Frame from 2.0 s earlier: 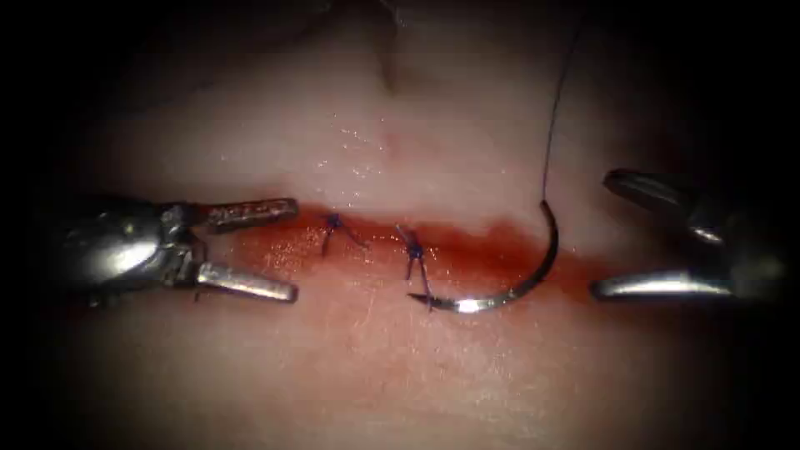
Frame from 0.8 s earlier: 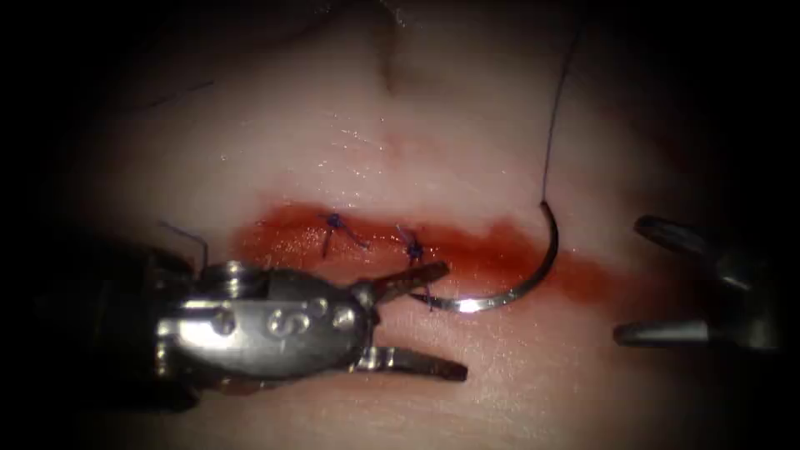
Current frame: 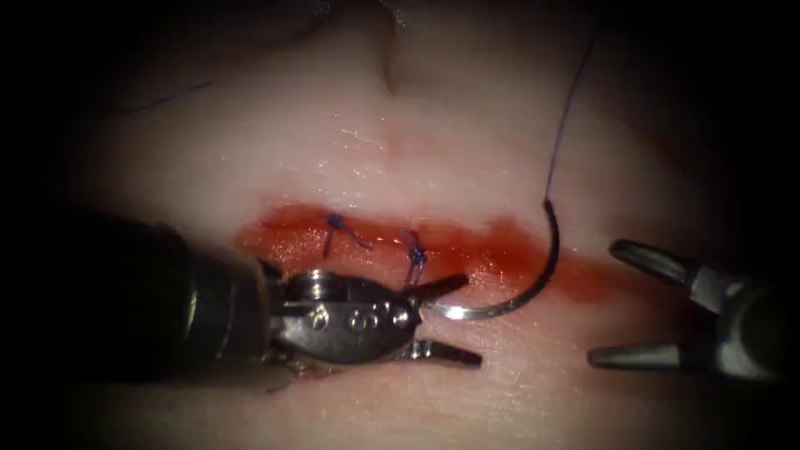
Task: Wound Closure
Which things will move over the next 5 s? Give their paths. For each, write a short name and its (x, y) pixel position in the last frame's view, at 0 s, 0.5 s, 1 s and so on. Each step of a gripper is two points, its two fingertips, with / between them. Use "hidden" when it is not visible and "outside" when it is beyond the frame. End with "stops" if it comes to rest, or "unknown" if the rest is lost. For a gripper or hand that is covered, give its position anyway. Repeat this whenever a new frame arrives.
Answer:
curved suture needle: (514, 284) (498, 271) (508, 275) (515, 288) (530, 288) (544, 294) (552, 271) (540, 255) (531, 294) (502, 318) (493, 342)
left gripper: (466, 280)/(481, 360) (462, 309)/(466, 334) (468, 321)/(471, 349) (472, 335)/(476, 364) (475, 331)/(478, 363) (474, 310)/(479, 370) (443, 250)/(467, 417) (456, 214)/(478, 360) (500, 235)/(508, 357) (502, 278)/(519, 380) (497, 316)/(508, 378)
right gripper: (612, 247)/(590, 357) (600, 252)/(579, 363) (616, 205)/(575, 307) (599, 169)/(548, 251) (546, 191)/(500, 266) (537, 232)/(525, 261) (558, 205)/(548, 239) (544, 188)/(538, 225) (520, 246)/(524, 290) (491, 278)/(496, 321) (487, 308)/(495, 350)

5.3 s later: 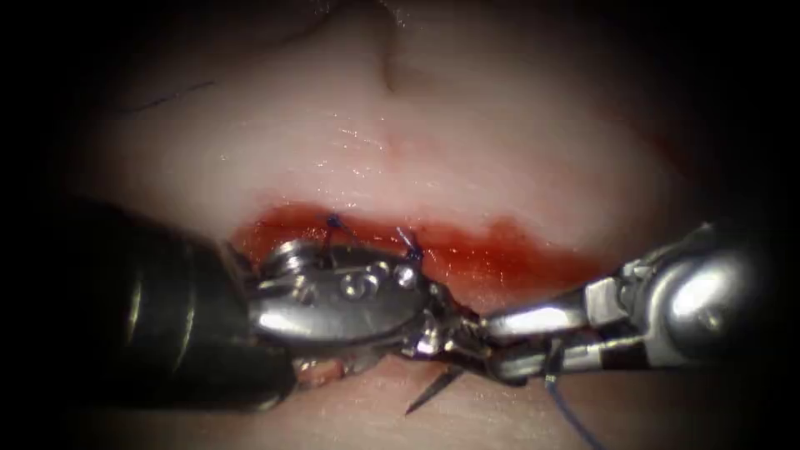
curved suture needle: (488, 356) (460, 271) (465, 250) (468, 253) (481, 254) (558, 228) (566, 194) (538, 172) (515, 170) (503, 168) (499, 171)
left gripper: (494, 339)/(501, 378) (486, 257)/(497, 293) (495, 238)/(505, 269) (500, 239)/(510, 271) (508, 242)/(521, 271) (506, 193)/(534, 299) (494, 252)/(539, 339) (489, 278)/(528, 352) (478, 296)/(514, 368) (475, 302)/(507, 371) (471, 306)/(497, 369)
right gripper: (484, 326)/(494, 368) (492, 233)/(475, 350) (511, 170)/(470, 298) (481, 165)/(452, 248) (485, 170)/(466, 221) (556, 160)/(546, 198) (568, 135)/(559, 167) (539, 112)/(530, 145) (514, 112)/(505, 144) (502, 114)/(494, 145) (497, 118)/(489, 149)

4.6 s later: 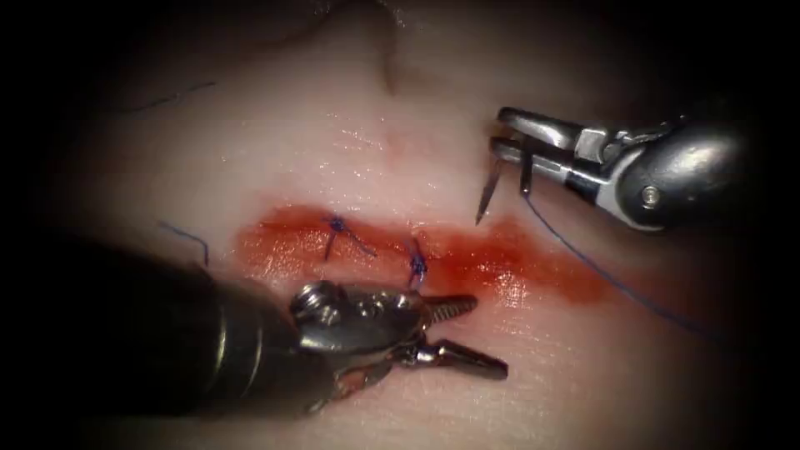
curved suture needle: (501, 167) (499, 171) (485, 184) (472, 196) (456, 216) (458, 228) (451, 247) (471, 210) (473, 195) (477, 182) (472, 189)
left gripper: (475, 302)/(506, 371) (470, 306)/(495, 369) (466, 307)/(491, 369) (463, 308)/(486, 370) stops
right gripper: (500, 114)/(492, 145) (496, 119)/(488, 150) (480, 133)/(472, 164) (464, 147)/(456, 178) (446, 166)/(439, 195) (446, 184)/(439, 213) (438, 202)/(431, 231) (456, 160)/(450, 190) (459, 139)/(452, 167) (467, 111)/(459, 137) (463, 108)/(455, 133)

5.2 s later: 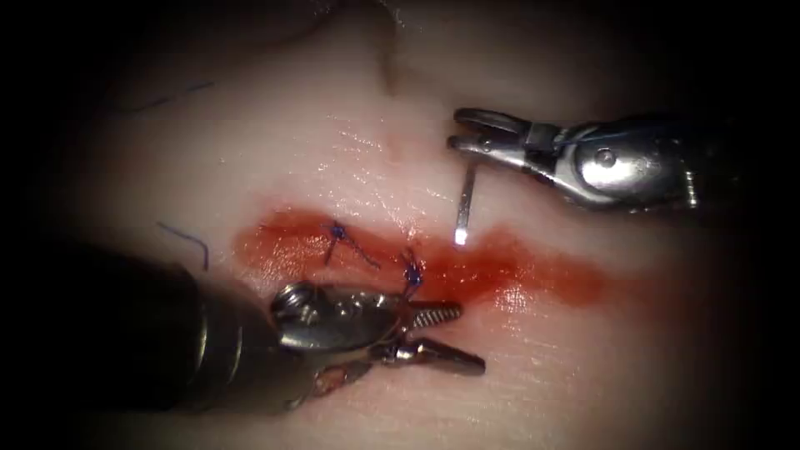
curved suture needle: (468, 196) (462, 204) (460, 204) (460, 259) (468, 268) (472, 251) (471, 242) (467, 244) (462, 246) (464, 285) (484, 366)
left gripper: (461, 310)/(484, 368) (461, 312)/(484, 369) (459, 312)/(481, 368) (446, 316)/(463, 367) (450, 322)/(455, 378) (458, 317)/(455, 374) (462, 306)/(457, 356) (479, 299)/(475, 341) (495, 292)/(493, 325) (514, 321)/(511, 348) (543, 392)/(543, 424)
right gripper: (456, 115)/(449, 141) (441, 117)/(434, 139) (436, 122)/(430, 143) (424, 186)/(419, 208) (466, 220)/(462, 267) (516, 223)/(515, 286) (544, 219)/(543, 280) (537, 219)/(534, 281) (530, 219)/(524, 282) stops

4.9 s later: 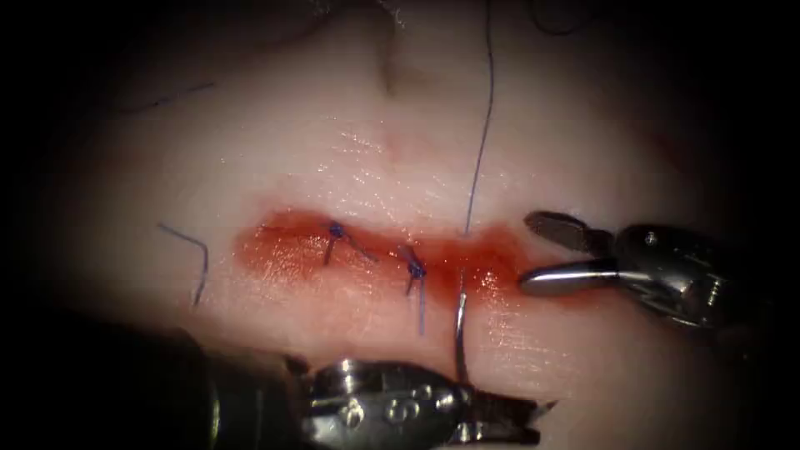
curved suture needle: (481, 382) (494, 302) (515, 194) (512, 288) (481, 306) (488, 320) (494, 333) (502, 338) (518, 309) (541, 245) (525, 219)
left gripper: (538, 408)/(538, 437) (562, 329)/(564, 370) (590, 220)/(591, 265) (570, 342)/(564, 379) (529, 357)/(522, 390) (534, 371)/(525, 404) (539, 385)/(527, 418) (539, 385)/(520, 431) (520, 329)/(479, 445) (478, 295)/(475, 354) (470, 256)/(474, 279)
right gripper: (526, 220)/(519, 283) (530, 224)/(525, 288) (542, 231)/(538, 296) (552, 229)/(550, 294) (596, 234)/(609, 297) (552, 239)/(564, 294) (508, 244)/(519, 290) (478, 245)/(489, 282) (507, 225)/(513, 256) (554, 162)/(555, 188) (550, 136)/(546, 162)

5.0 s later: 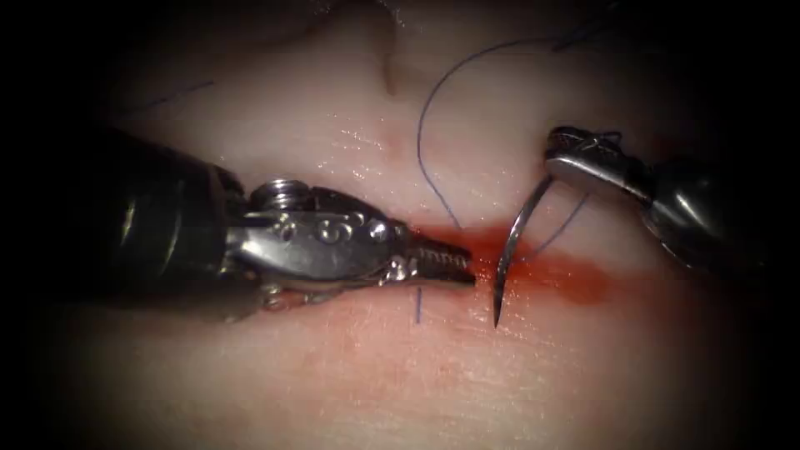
curved suture needle: (525, 219) (535, 221) (527, 221) (519, 220) (507, 217) (491, 212) (476, 207) (468, 220) (470, 225) stops
left gripper: (470, 256)/(474, 279) (450, 260)/(451, 273) (451, 259)/(451, 271) (452, 259)/(450, 269) (451, 262)/(448, 272) (447, 268)/(444, 277) (444, 274)/(440, 283) (437, 283)/(432, 293) (431, 300)/(427, 312) (437, 319)/(434, 332) (444, 331)/(439, 343)
right gripper: (550, 136)/(546, 162) (561, 140)/(556, 166) (554, 139)/(548, 165) (547, 138)/(540, 163) (531, 133)/(523, 158) (511, 125)/(502, 151) (490, 118)/(481, 144) (470, 133)/(462, 159) (469, 137)/(459, 164) (472, 138)/(462, 165) (476, 139)/(468, 166)

